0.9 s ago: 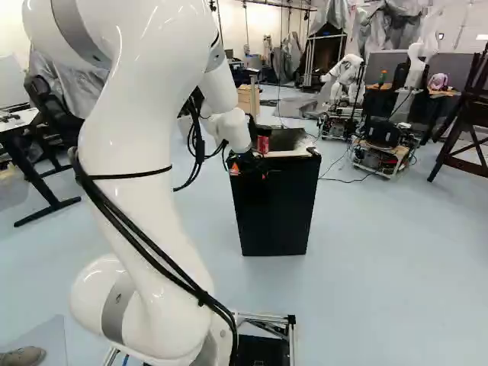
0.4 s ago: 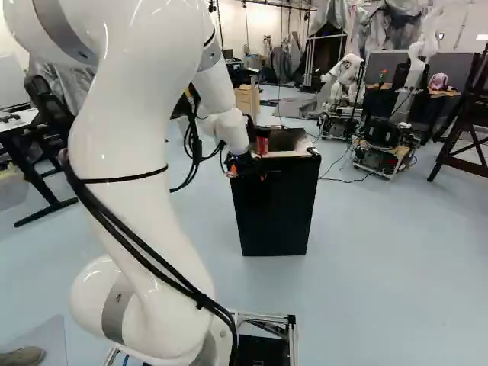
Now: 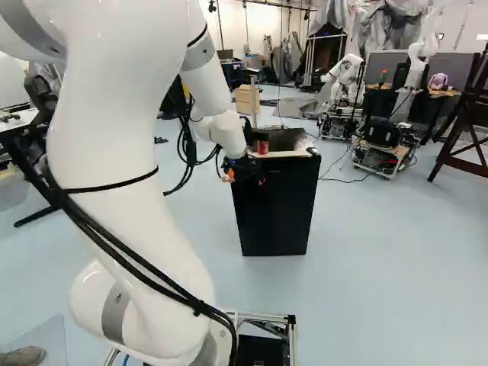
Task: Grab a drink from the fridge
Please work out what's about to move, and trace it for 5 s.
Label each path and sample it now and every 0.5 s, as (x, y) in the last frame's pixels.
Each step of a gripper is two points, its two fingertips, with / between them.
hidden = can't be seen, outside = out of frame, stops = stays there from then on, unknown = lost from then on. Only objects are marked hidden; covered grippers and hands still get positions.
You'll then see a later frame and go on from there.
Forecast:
black robot gripper: (232, 175)/(262, 183) (239, 169)/(266, 177) (243, 157)/(268, 163) (248, 147)/(270, 152) (250, 143)/(273, 149) (251, 144)/(273, 149) (252, 146)/(274, 150) (252, 143)/(274, 147) (252, 141)/(274, 144) (252, 139)/(273, 142) (252, 138)/(271, 142)

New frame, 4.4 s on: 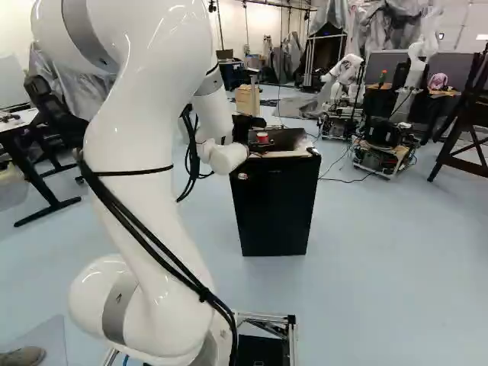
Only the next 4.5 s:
red soda can: (262, 144) (261, 144) (260, 143) (259, 141) (258, 135) (258, 134) (255, 136) (249, 140) (240, 150) (232, 166)
black robot gripper: (252, 139)/(274, 143) (252, 138)/(271, 142) (252, 138)/(269, 141) (252, 136)/(267, 139) (252, 129)/(267, 132) (252, 129)/(267, 131) (248, 131)/(264, 133) (243, 135)/(259, 137) (234, 144)/(252, 146) (225, 158)/(242, 160)

